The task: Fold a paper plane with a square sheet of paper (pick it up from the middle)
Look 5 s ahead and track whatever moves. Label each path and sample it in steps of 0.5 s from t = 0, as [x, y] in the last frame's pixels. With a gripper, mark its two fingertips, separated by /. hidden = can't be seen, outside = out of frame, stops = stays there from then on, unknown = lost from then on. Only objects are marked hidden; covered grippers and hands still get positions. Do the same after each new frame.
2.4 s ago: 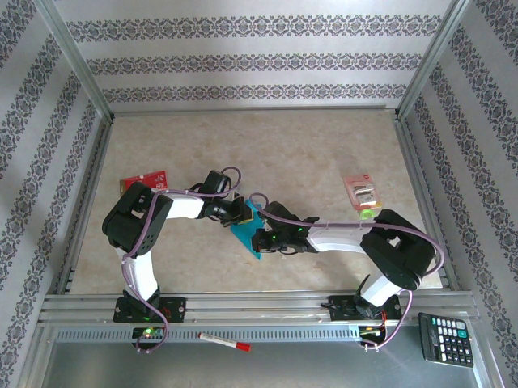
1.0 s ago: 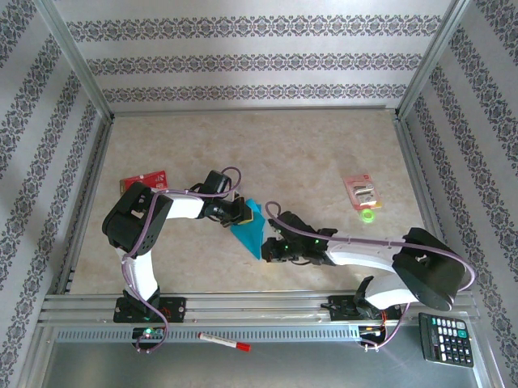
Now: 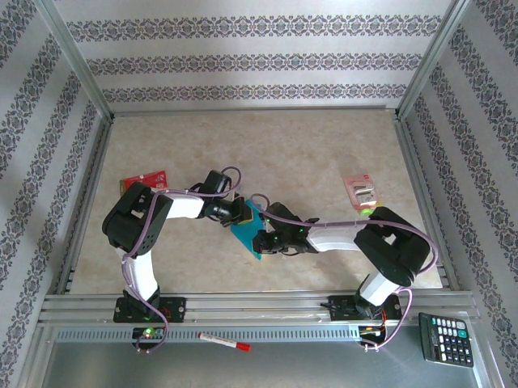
robot's left gripper: [252, 219]/[252, 219] [251, 219]/[252, 219] [252, 216]/[255, 214] [247, 228]/[247, 228] [255, 240]/[255, 240] [258, 244]/[258, 243] [258, 240]/[258, 240] [256, 237]/[256, 237] [257, 235]/[257, 235] [253, 220]/[253, 219] [254, 215]/[256, 215]

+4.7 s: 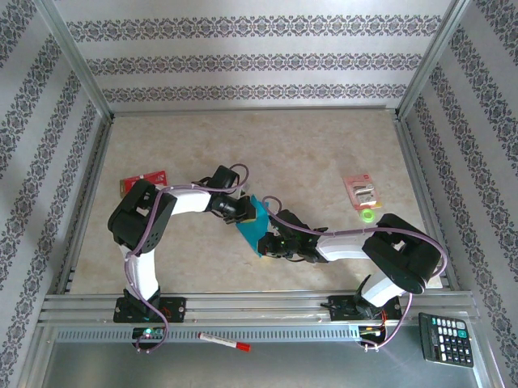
robot's left gripper: [254, 218]/[255, 218] [252, 210]/[254, 209] [251, 199]/[253, 198] [242, 181]/[246, 179] [254, 226]/[254, 226] [258, 237]/[258, 237] [259, 225]/[260, 225] [255, 211]/[256, 211] [249, 194]/[251, 193] [239, 214]/[245, 210] [243, 223]/[248, 219]
robot's right gripper: [259, 250]/[259, 250] [259, 249]/[259, 249] [259, 249]/[259, 249] [260, 251]/[260, 251] [260, 251]/[260, 251] [260, 251]/[260, 251] [260, 252]/[260, 252] [261, 252]/[261, 252] [262, 253]/[262, 253] [272, 230]/[277, 231] [266, 227]/[273, 228]

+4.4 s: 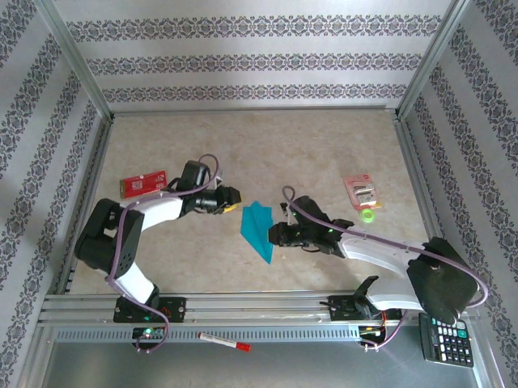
blue folded paper: [258, 230] [258, 229] [257, 228] [288, 202] [300, 209] [296, 217] [287, 225] [278, 230] [269, 232] [269, 229] [269, 227]
robot's left gripper: [238, 204]/[243, 201] [243, 222]/[248, 218] [243, 223]/[248, 220] [231, 203]/[238, 198] [210, 200]/[217, 194] [203, 203]/[209, 196] [238, 215]/[243, 212] [254, 217]/[256, 216] [266, 215]/[267, 214] [258, 213]/[258, 213] [264, 213]/[264, 213]
robot's right gripper: [269, 237]/[273, 237] [267, 228]/[275, 229] [265, 225]/[265, 225] [294, 193]/[294, 193] [303, 202]/[303, 202] [260, 224]/[265, 222] [283, 219]/[287, 219] [276, 234]/[276, 234] [262, 235]/[262, 235] [265, 222]/[269, 223] [289, 216]/[294, 218]

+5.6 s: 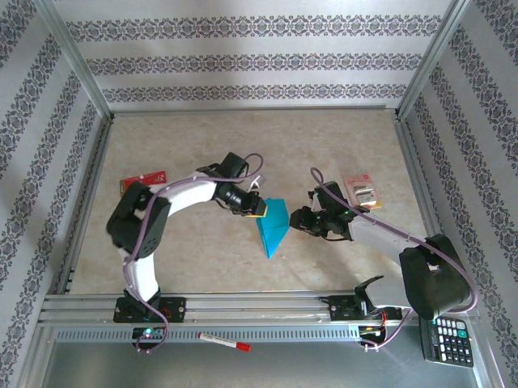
blue folded paper: [273, 226] [274, 226] [268, 228] [265, 230] [265, 230] [265, 230] [265, 230] [265, 230] [265, 229] stops
robot's left gripper: [263, 216]/[266, 216] [270, 243]/[272, 242] [261, 246]/[261, 246] stops
robot's right gripper: [291, 223]/[298, 226] [293, 218]/[301, 222] [286, 225]/[295, 229] [277, 230]/[285, 233] [275, 231]/[283, 234] [273, 228]/[280, 232] [276, 230]/[284, 233] [276, 230]/[283, 234] [276, 230]/[282, 233] [274, 230]/[280, 233] [267, 222]/[274, 226]

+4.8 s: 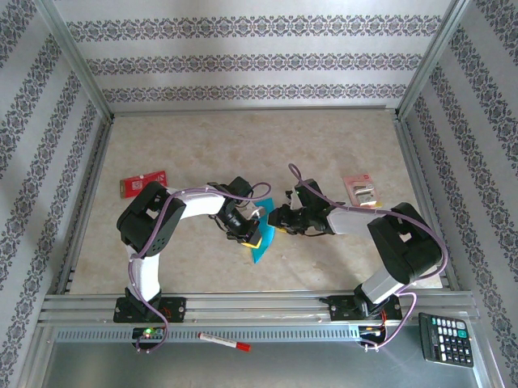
blue folded paper: [261, 229] [261, 230] [261, 232] [261, 233] [262, 232] [264, 232] [264, 232] [263, 232] [263, 233] [263, 236] [270, 236]
robot's left gripper: [257, 247]/[258, 247] [257, 247]/[258, 247] [257, 247]/[258, 247] [253, 236]/[263, 239] [251, 237]/[267, 250] [258, 237]/[274, 251] [257, 237]/[268, 247] [259, 240]/[264, 244] [261, 241]/[261, 241] [259, 241]/[259, 241] [265, 242]/[265, 242]
robot's right gripper: [268, 223]/[274, 226] [270, 220]/[276, 223] [273, 218]/[274, 218] [274, 223]/[274, 223] [276, 224]/[276, 224] [276, 225]/[276, 225] [277, 226]/[277, 226] [277, 226]/[277, 226] [277, 225]/[277, 225] [286, 214]/[289, 218] [285, 213]/[290, 216]

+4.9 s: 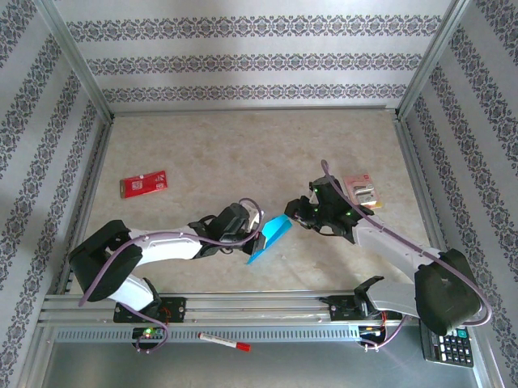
blue folded paper: [270, 235] [270, 238] [268, 238] [264, 237] [263, 235] [264, 231] [262, 230] [258, 232] stops
robot's right gripper: [285, 212]/[290, 215] [282, 219]/[286, 222] [279, 223]/[283, 224] [277, 226]/[281, 227] [272, 223]/[276, 223] [270, 224]/[274, 225] [268, 225]/[272, 225] [262, 223]/[265, 223] [259, 224]/[262, 224] stops

